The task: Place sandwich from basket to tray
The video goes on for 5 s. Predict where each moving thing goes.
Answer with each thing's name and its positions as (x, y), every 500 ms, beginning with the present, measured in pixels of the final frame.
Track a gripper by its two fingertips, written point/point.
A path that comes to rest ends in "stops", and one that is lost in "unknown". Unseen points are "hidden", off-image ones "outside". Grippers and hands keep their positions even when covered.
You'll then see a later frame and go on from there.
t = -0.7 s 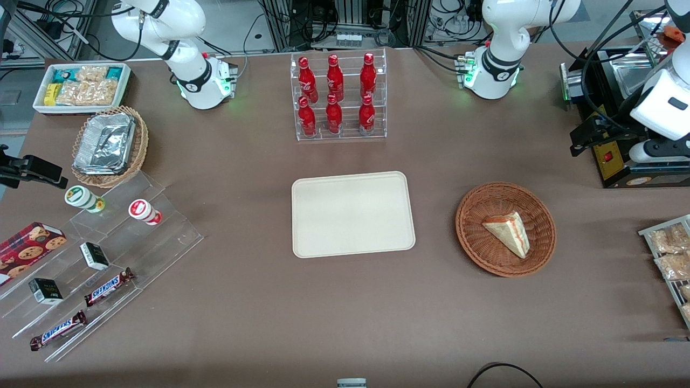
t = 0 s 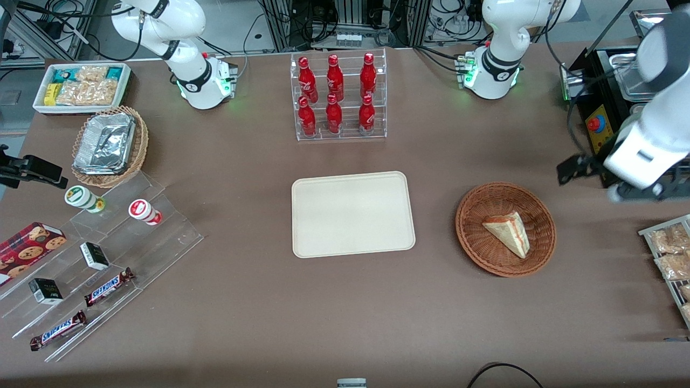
triangular sandwich: (509, 233) (509, 233) (509, 233) (509, 233) (509, 234) (514, 235) (491, 231) (413, 224) (374, 221) (349, 220) (347, 220)
gripper: (560, 183)/(602, 181) (526, 222)/(559, 215) (512, 228)/(536, 212) (502, 229)/(523, 212) (499, 231)/(514, 219) (507, 230)/(513, 225) (505, 219)/(510, 217) (406, 201)/(412, 200) (357, 202)/(362, 202) (348, 208)/(353, 208) (343, 206)/(352, 206)

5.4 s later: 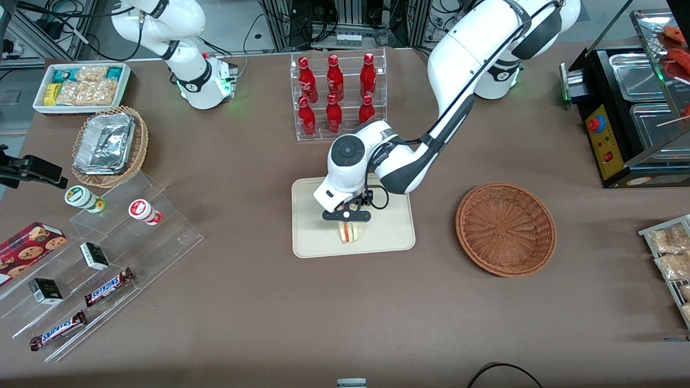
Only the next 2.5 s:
gripper: (335, 207)/(358, 207) (341, 207)/(374, 204) (410, 207)/(447, 194) (477, 186)/(517, 173) (533, 159)/(577, 152) (579, 142)/(625, 140)

